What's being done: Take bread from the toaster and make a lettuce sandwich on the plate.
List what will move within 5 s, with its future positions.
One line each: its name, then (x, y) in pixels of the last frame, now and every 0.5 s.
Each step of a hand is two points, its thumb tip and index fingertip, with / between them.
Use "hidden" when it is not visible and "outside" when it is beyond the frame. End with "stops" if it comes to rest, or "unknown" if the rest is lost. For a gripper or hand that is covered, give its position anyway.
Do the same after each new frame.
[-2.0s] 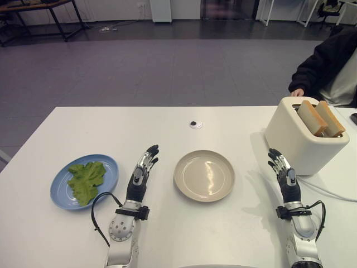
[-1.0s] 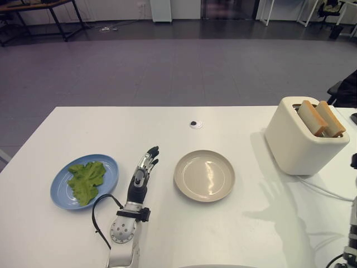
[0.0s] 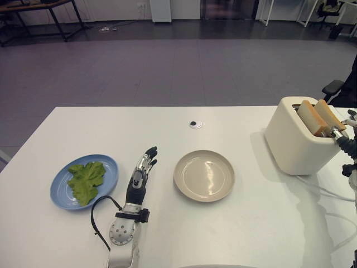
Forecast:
slice of bread: (327, 119) (329, 86) (269, 117) (211, 177) (206, 173) (205, 176) stops
green lettuce leaf: (86, 180) (86, 180) (86, 180) (86, 180) (86, 180) (86, 180) (85, 180) (80, 178) (104, 169) (164, 147) (193, 146)
left robot hand: (136, 182)/(156, 147) (137, 181)/(157, 146) (138, 180)/(159, 145) (140, 180)/(160, 145) (139, 179)/(160, 143) (131, 177)/(146, 142) (101, 176)/(88, 158) (86, 187)/(82, 173) (107, 177)/(107, 162) (166, 148)/(170, 135) (195, 148)/(200, 130)
right robot hand: (329, 130)/(341, 122) outside (300, 106)/(304, 92) (225, 162)/(225, 155) (232, 154)/(226, 138) (280, 152)/(257, 116) (283, 168)/(266, 133) (283, 169)/(266, 133) (282, 168)/(265, 133) (280, 166)/(262, 132) (277, 165)/(260, 131)

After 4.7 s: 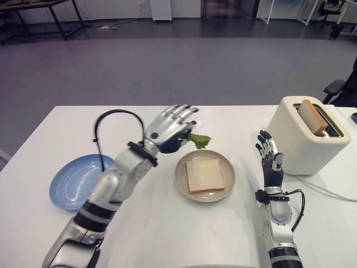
slice of bread: (311, 119) (311, 119) (311, 119) (311, 119) (311, 119) (311, 119) (312, 119) (318, 105) (319, 84) (279, 115) (239, 146)
green lettuce leaf: (188, 139) (196, 150) (204, 161) (208, 169) stops
left robot hand: (190, 136)/(195, 123) (199, 157)/(203, 135) (209, 177)/(212, 147) (212, 183)/(213, 147) (189, 168)/(197, 137) (148, 169)/(166, 132) (129, 176)/(149, 135) (128, 178)/(146, 138) (127, 178)/(146, 137) (129, 177)/(147, 135) (130, 176)/(148, 134)
right robot hand: (279, 165)/(261, 131) (277, 165)/(259, 131) (274, 164)/(257, 132) (273, 164)/(256, 131) (287, 156)/(266, 121) (310, 124)/(310, 93) (317, 116)/(330, 95) (325, 113)/(334, 101) (337, 93)/(343, 83) (292, 116)/(293, 106) (247, 139)/(243, 129)

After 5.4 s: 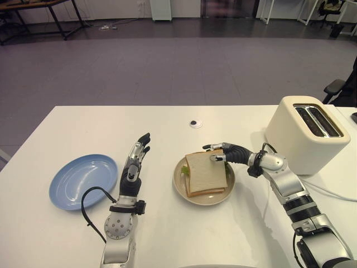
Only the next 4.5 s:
slice of bread: (204, 180) (205, 180) (205, 180) (205, 180) (205, 168) (204, 152) (204, 149) stops
slice of bread: (206, 171) (206, 173) (206, 173) (206, 173) (205, 161) (204, 146) (204, 143) stops
green lettuce leaf: (207, 169) (207, 169) (207, 169) (207, 170) (207, 159) (206, 144) (205, 141) stops
beige plate: (204, 179) (204, 178) (204, 178) (204, 179) (204, 167) (203, 150) (202, 147) stops
left robot hand: (131, 176)/(150, 133) (131, 178)/(150, 135) (189, 199)/(196, 192) (195, 250)/(201, 243) (198, 213)/(202, 205) (200, 183)/(202, 171) (190, 169)/(197, 144) (131, 165)/(152, 129) (133, 177)/(153, 145) (137, 175)/(157, 144)
right robot hand: (211, 158)/(204, 147) (233, 121)/(211, 116) (238, 189)/(237, 195) (229, 244)/(219, 240) (215, 214)/(210, 208) (218, 178)/(212, 167) (251, 156)/(233, 134) (300, 161)/(277, 131) (280, 178)/(259, 142) (280, 176)/(261, 142)

